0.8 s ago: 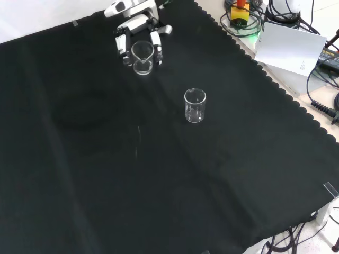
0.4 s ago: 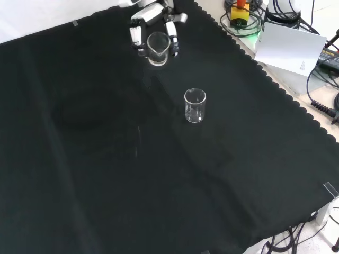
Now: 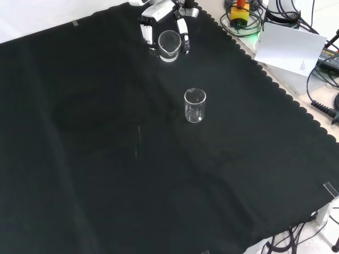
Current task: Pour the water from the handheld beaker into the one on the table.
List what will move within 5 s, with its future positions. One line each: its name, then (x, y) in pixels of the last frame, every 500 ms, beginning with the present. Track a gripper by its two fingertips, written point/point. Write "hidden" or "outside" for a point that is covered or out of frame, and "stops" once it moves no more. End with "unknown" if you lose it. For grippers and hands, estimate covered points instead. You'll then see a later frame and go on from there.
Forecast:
clear glass beaker: (169, 46) (185, 55) (192, 64) (192, 67) (192, 72) (193, 76) (194, 76) (195, 76) stops
white robot gripper: (154, 52)/(185, 50) (168, 62)/(201, 59) (175, 71)/(207, 67) (176, 75)/(207, 70) (177, 79)/(207, 74) (178, 84)/(209, 77) (179, 84)/(210, 77) (180, 85)/(211, 77) (181, 85)/(212, 76) stops

